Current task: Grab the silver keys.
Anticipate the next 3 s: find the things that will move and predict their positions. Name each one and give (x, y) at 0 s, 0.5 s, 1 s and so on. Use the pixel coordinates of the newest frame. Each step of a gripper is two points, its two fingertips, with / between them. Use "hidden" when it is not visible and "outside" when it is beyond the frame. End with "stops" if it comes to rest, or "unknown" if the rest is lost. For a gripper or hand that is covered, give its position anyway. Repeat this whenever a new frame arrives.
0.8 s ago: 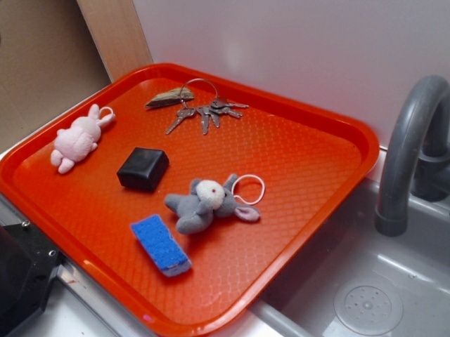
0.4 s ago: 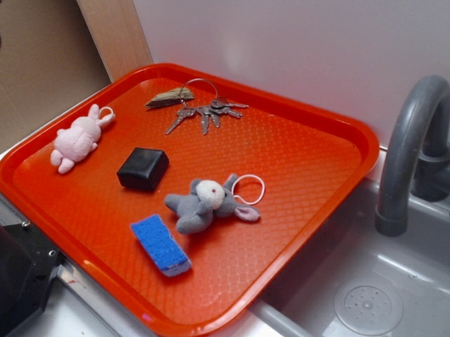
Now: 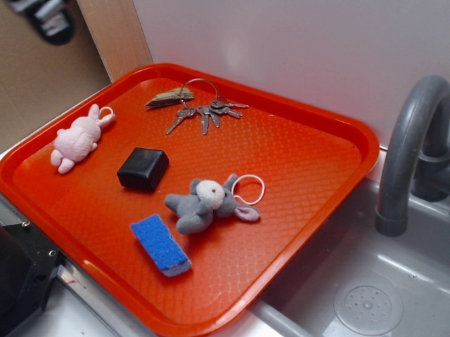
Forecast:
silver keys on ring: (206, 107) (206, 107) (206, 107) (206, 107) (206, 108) (200, 109) (176, 93)
robot's right gripper: (36, 15)/(59, 34) outside/(130, 15) (147, 29)/(164, 57) (174, 69)/(195, 97) (197, 89)/(212, 108) (196, 92)/(202, 100) (171, 69)/(179, 75)

